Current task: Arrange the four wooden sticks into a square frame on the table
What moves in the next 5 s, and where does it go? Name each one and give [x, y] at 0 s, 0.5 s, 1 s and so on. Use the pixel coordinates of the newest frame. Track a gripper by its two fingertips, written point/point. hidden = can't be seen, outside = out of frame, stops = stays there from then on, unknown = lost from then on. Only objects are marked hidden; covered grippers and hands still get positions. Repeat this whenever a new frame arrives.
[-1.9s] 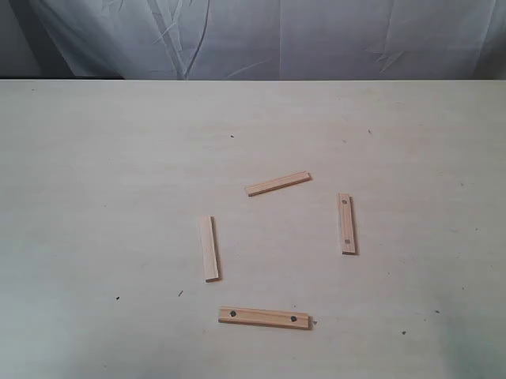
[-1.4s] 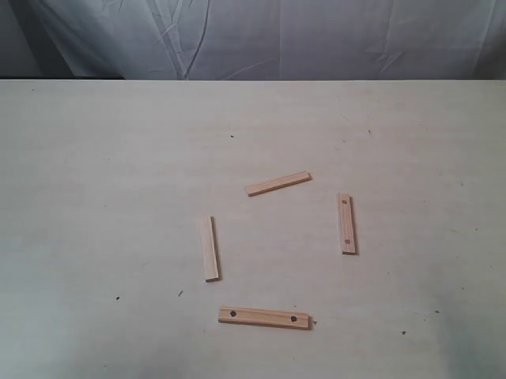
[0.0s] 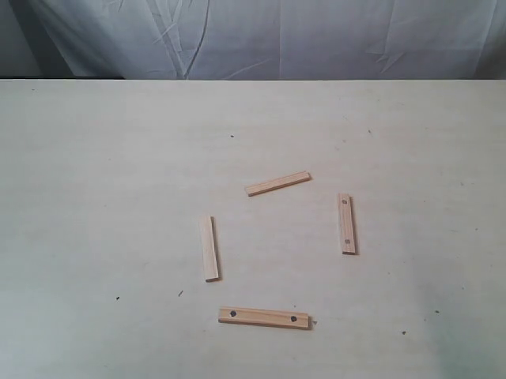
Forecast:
short wooden stick with two dots: [346, 224] [346, 224] [346, 224] [350, 224] [333, 191] [315, 193] [308, 197] [309, 197] [309, 197] [309, 196] [311, 193]
plain wooden stick: [210, 249] [210, 249] [210, 249] [210, 249] [210, 249] [210, 249] [210, 249] [210, 248] [214, 241] [224, 231] [259, 210]
robot's left gripper: outside outside [35, 178]/[35, 178] [45, 103]/[46, 103] [44, 83]/[45, 83] [47, 85]/[47, 85] [47, 85]/[47, 85] [29, 83]/[29, 83] [9, 85]/[9, 85] stops
robot's right gripper: outside outside [357, 186]/[358, 186] [336, 230]/[360, 230] [319, 186]/[333, 183] [306, 200]/[318, 197] [295, 200]/[315, 195] [214, 231]/[242, 222] [188, 261]/[221, 248] [226, 215]/[240, 211] [260, 215]/[274, 211]

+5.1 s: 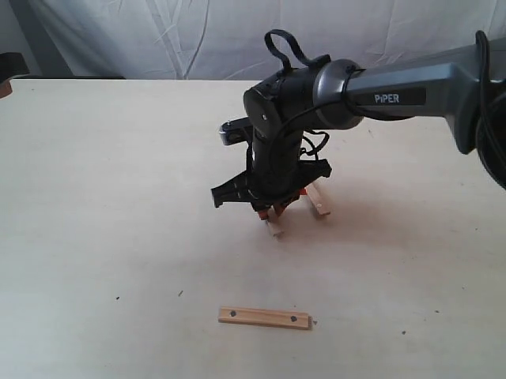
long wooden stick with two dots: [264, 318] [264, 318] [264, 318] [264, 318] [316, 193] [300, 207] [297, 212] stops
robot's left gripper: [10, 85]/[10, 85] [84, 105]/[85, 105] [266, 289]/[267, 319] [268, 311]/[266, 342] [317, 190]/[321, 205] [298, 204]/[302, 218] [297, 209]/[301, 223] [289, 204]/[295, 228] [184, 89]/[184, 90] [56, 98]/[57, 98] [5, 112]/[6, 112]
robot's right gripper: [261, 215]/[275, 211] [298, 160]/[312, 158] [481, 163]/[481, 163] [479, 164]/[479, 164] [476, 158]/[476, 158] [474, 154]/[474, 154] [474, 152]/[474, 152] [473, 152]/[473, 152] [498, 136]/[498, 136] outside outside

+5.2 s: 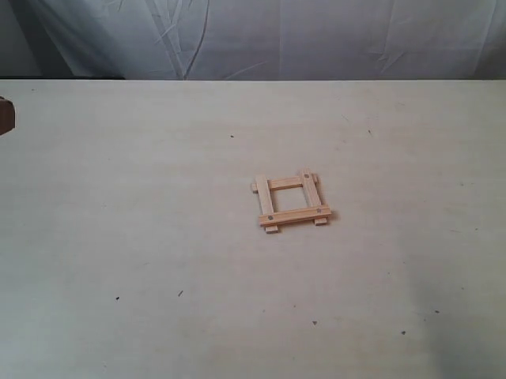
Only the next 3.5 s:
robot's left gripper: [4, 113]/[5, 113] [3, 112]/[4, 112] [3, 112]/[4, 113] outside outside outside outside outside

